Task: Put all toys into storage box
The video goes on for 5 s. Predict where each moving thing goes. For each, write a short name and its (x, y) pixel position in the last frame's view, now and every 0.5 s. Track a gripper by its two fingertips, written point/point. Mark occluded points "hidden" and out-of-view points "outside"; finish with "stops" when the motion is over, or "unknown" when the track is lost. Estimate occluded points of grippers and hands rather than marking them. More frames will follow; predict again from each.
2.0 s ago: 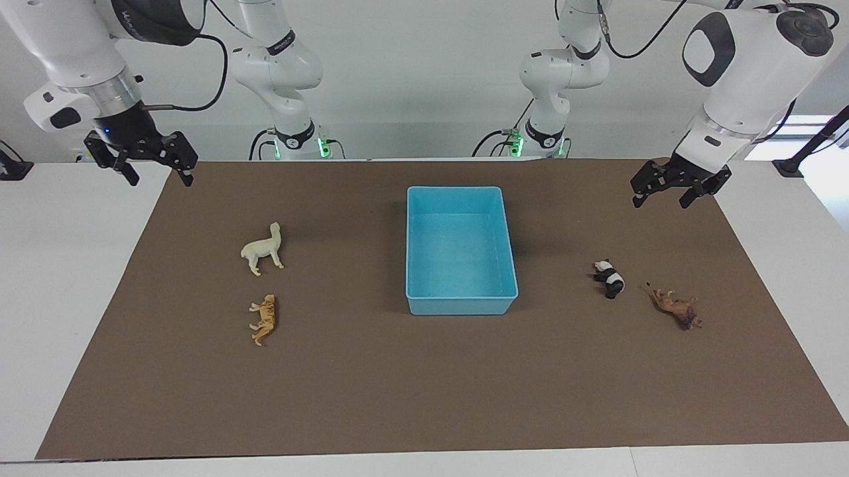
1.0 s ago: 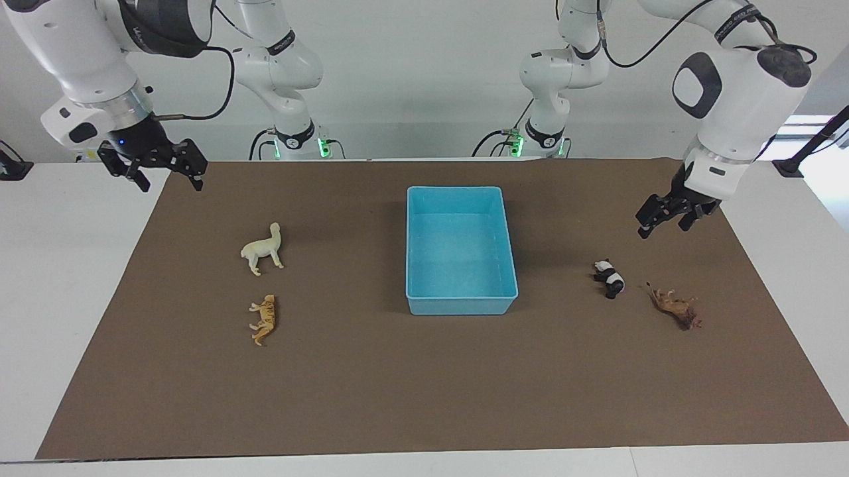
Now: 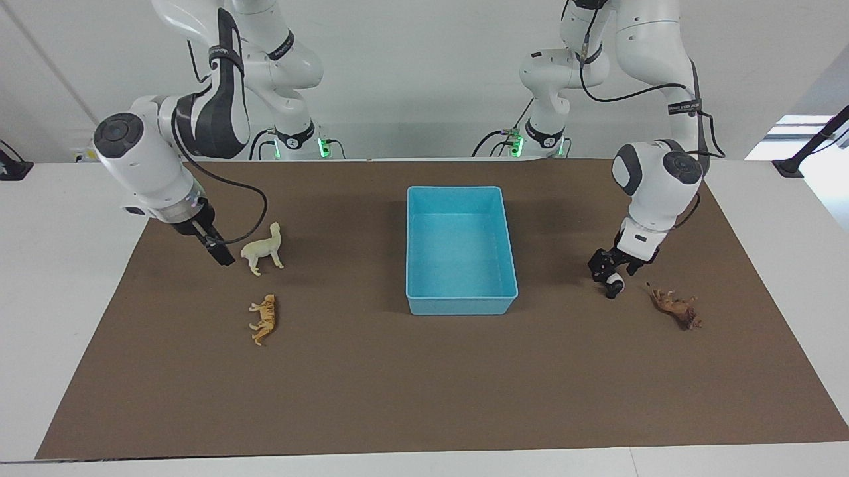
white toy llama: (264, 248) (264, 248) (264, 248) (264, 248) (263, 248) (252, 249) (234, 242) (348, 239) (434, 248) (440, 276) (443, 290)
toy panda: (609, 278) (609, 278) (610, 279) (589, 268) (532, 244) (469, 236) (463, 248) stops
robot's left gripper: (597, 280)/(629, 274) (592, 282)/(623, 276) (592, 281)/(615, 277) (594, 274)/(612, 268) (503, 246)/(521, 237) (451, 235)/(472, 226) (469, 226)/(501, 211) (621, 238)/(656, 229) (661, 283)/(697, 273) (694, 313)/(718, 293) (685, 318)/(700, 294)
robot's right gripper: (212, 235)/(230, 262) (237, 245)/(249, 273) (251, 241)/(263, 267) (254, 237)/(267, 262) (253, 241)/(264, 262) (250, 248)/(257, 259) (213, 243)/(228, 251) (340, 232)/(356, 240) (416, 240)/(433, 247) (408, 244)/(440, 260) (285, 252)/(329, 261)

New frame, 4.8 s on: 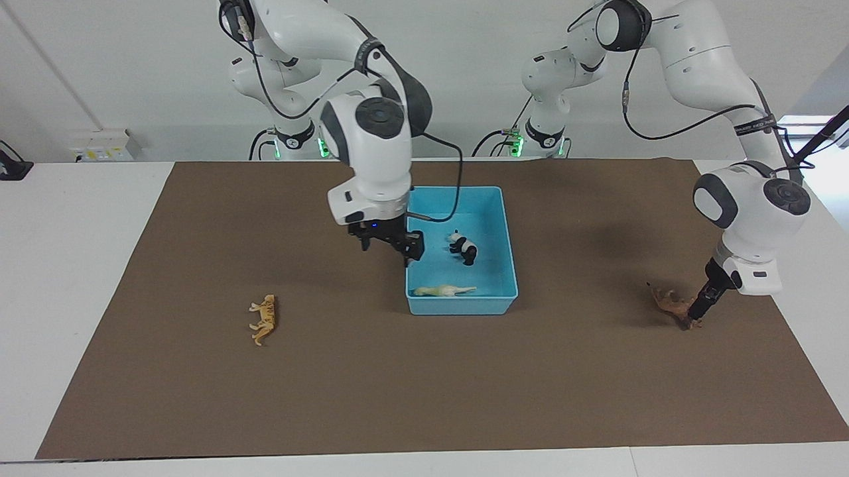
orange toy tiger: (264, 319) (264, 319) (264, 319) (264, 319) (264, 320) (261, 319) (281, 302) (357, 266) (426, 253) (438, 259) (432, 260)
brown toy lion: (677, 307) (677, 307) (677, 307) (651, 289) (555, 265) (480, 262) (474, 270) stops
robot's left gripper: (696, 316)/(714, 293) (681, 318)/(695, 294) (678, 318)/(689, 300) (668, 306)/(680, 289) (531, 267)/(545, 249) (469, 257)/(489, 239) (508, 233)/(531, 212) (617, 185)/(651, 174) (621, 195)/(659, 189) (617, 195)/(658, 193) (618, 197)/(660, 196)
robot's right gripper: (370, 249)/(408, 264) (230, 272)/(274, 274) (237, 288)/(278, 284) (236, 309)/(277, 304) (248, 324)/(286, 319) (266, 319)/(281, 318) (256, 306)/(270, 306) (372, 260)/(386, 263) (432, 232)/(447, 233) (403, 227)/(444, 232) (247, 245)/(299, 245)

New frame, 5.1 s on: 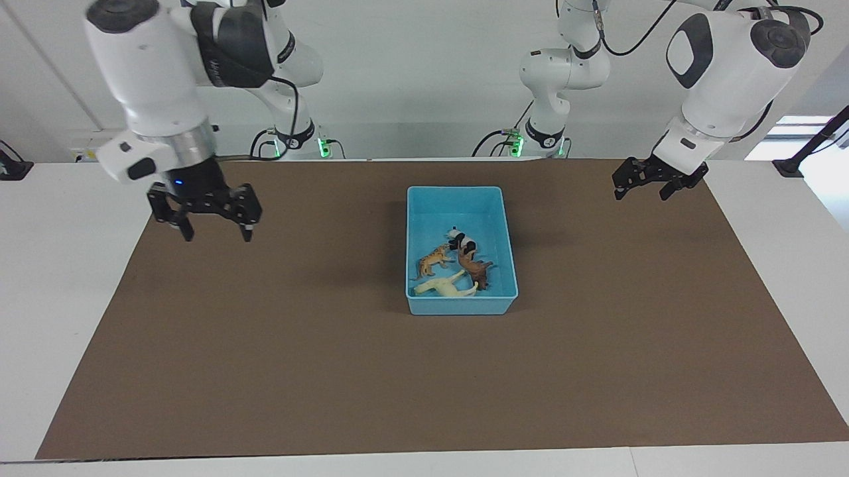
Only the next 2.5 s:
robot's right gripper: (190, 237)/(244, 238) (138, 202)/(188, 206) (168, 208)/(217, 208) (184, 207)/(233, 203) (179, 198)/(228, 194) (179, 199)/(229, 196)

